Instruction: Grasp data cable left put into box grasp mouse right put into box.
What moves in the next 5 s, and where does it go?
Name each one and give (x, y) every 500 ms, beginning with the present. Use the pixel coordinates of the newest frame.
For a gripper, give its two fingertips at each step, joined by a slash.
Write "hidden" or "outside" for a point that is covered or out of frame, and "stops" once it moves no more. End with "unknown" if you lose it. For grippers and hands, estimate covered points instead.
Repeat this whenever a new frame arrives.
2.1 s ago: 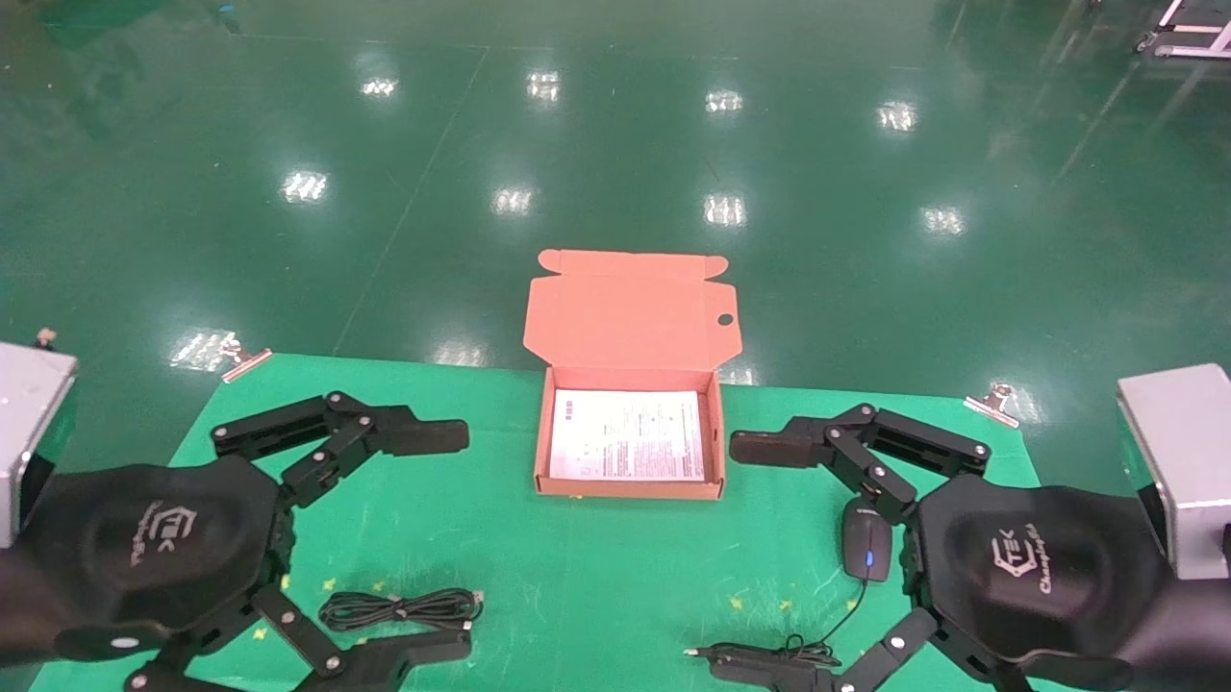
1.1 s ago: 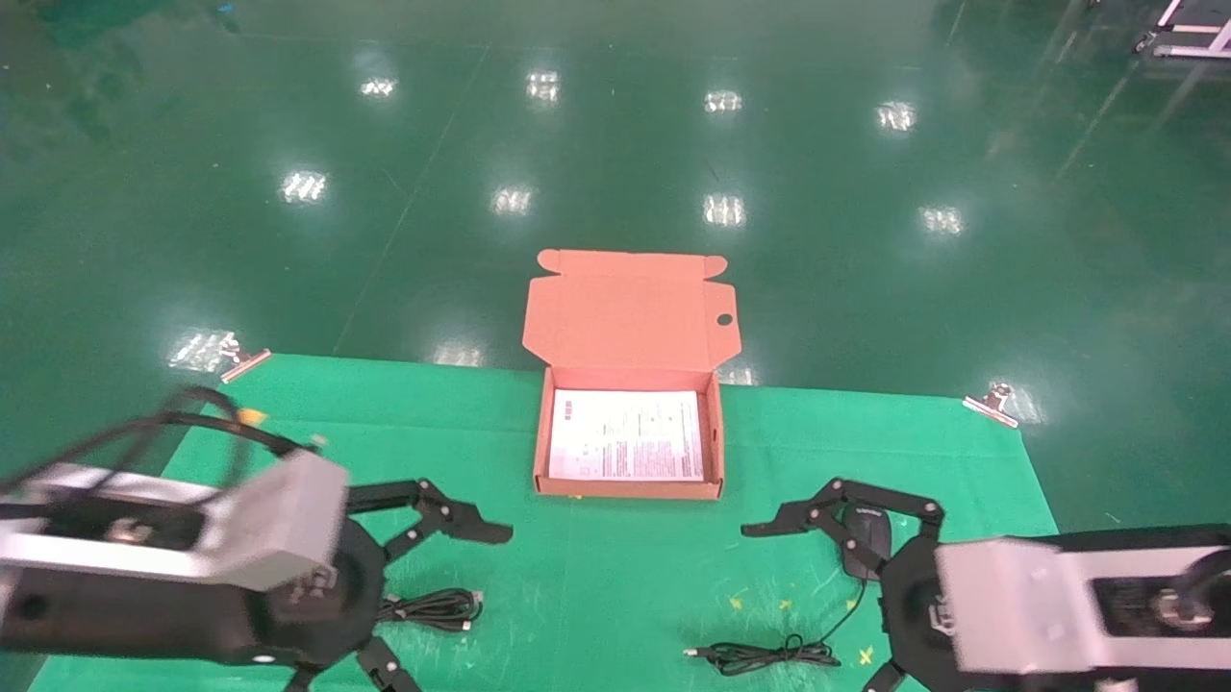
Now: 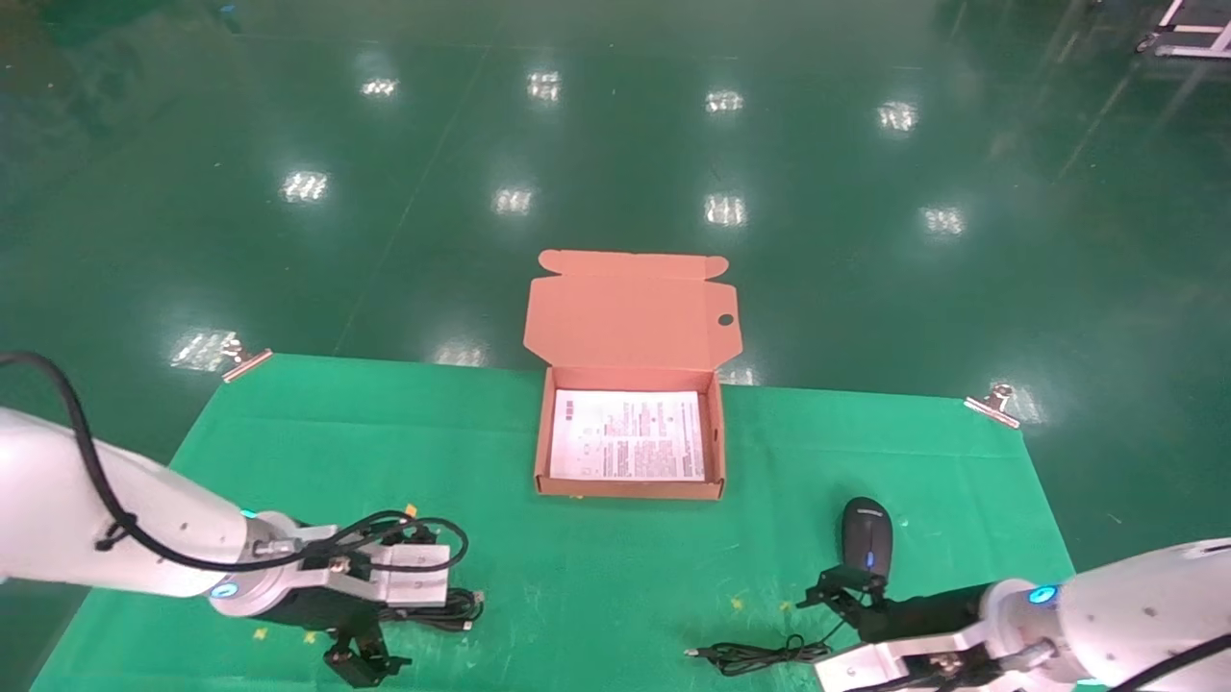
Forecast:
bundled black data cable: (400, 609) (400, 609) (400, 609) (400, 609) (403, 590) (420, 492) (437, 395) (494, 288) (498, 265) (444, 311) (421, 320)
black wired mouse: (866, 540) (866, 540) (866, 540) (866, 540) (862, 533) (842, 495) (822, 457) (690, 300) (658, 317) (635, 338) (620, 372)
robot's left gripper: (401, 668)/(413, 585) (401, 653)/(402, 577) (394, 647)/(391, 574) (395, 642)/(392, 577) (398, 631)/(396, 590) (397, 607)/(396, 592) (415, 454)/(415, 444) (478, 311)/(477, 301) (482, 289)/(481, 279) (427, 329)/(426, 320) (369, 352)/(368, 343)
robot's right gripper: outside/(805, 625) outside/(792, 622) outside/(788, 617) (809, 690)/(788, 620) (801, 678)/(788, 634) (795, 651)/(791, 637) (802, 469)/(802, 463) (697, 253)/(697, 247) (637, 232)/(637, 226) (613, 292)/(613, 285) (576, 352)/(576, 346)

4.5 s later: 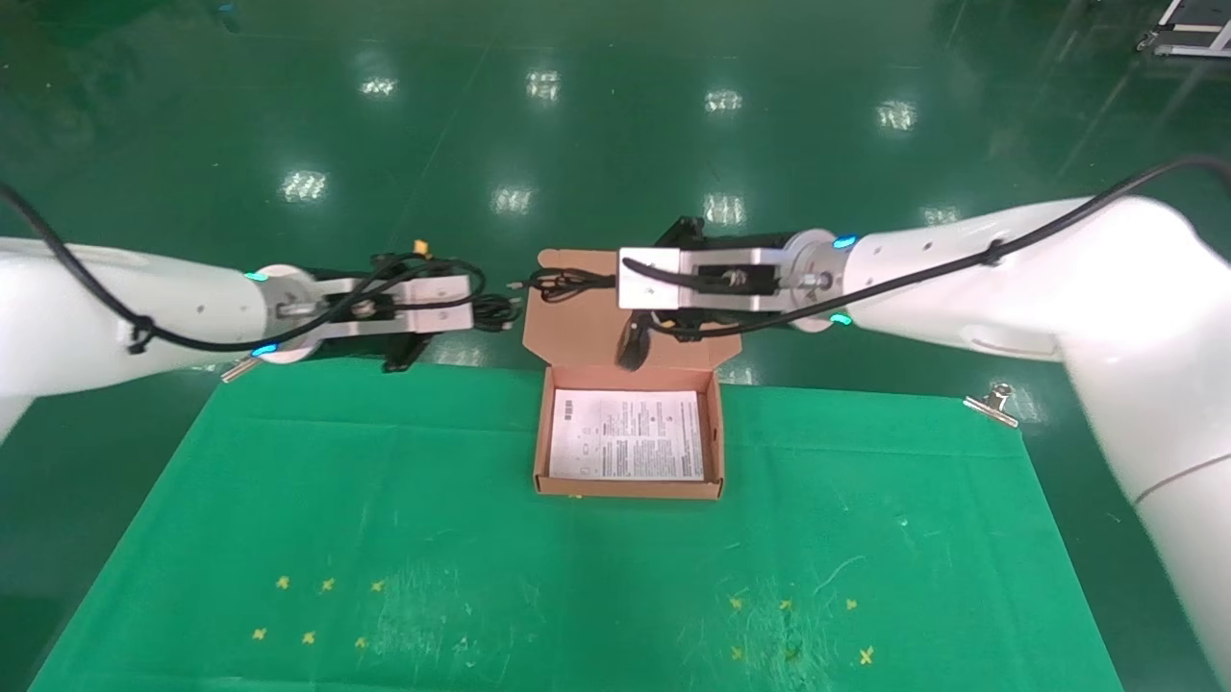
bundled black data cable: (444, 311) (421, 320) (398, 328) (398, 339) (493, 365) (587, 390) (625, 404) (620, 415) stops
black wired mouse: (635, 338) (620, 372) (606, 406) (596, 434) (602, 443) (609, 452) (612, 456) (607, 455) stops
robot's left gripper: (427, 329)/(426, 320) (369, 352)/(368, 343) (365, 354)/(364, 344) (379, 354)/(378, 345) (488, 361)/(488, 352) (596, 389)/(597, 381) (620, 399)/(621, 390) (620, 386)/(622, 369) (616, 317)/(615, 274) (590, 389)/(574, 324) (580, 456)/(552, 383)
robot's right gripper: (613, 292)/(613, 285) (576, 352)/(576, 346) (612, 388)/(613, 383) (626, 394)/(629, 385) (678, 370)/(687, 341) (779, 339)/(801, 277) (805, 345)/(835, 265) (805, 333)/(838, 252) (820, 282)/(856, 195) (794, 352)/(829, 269) (751, 435)/(785, 350)

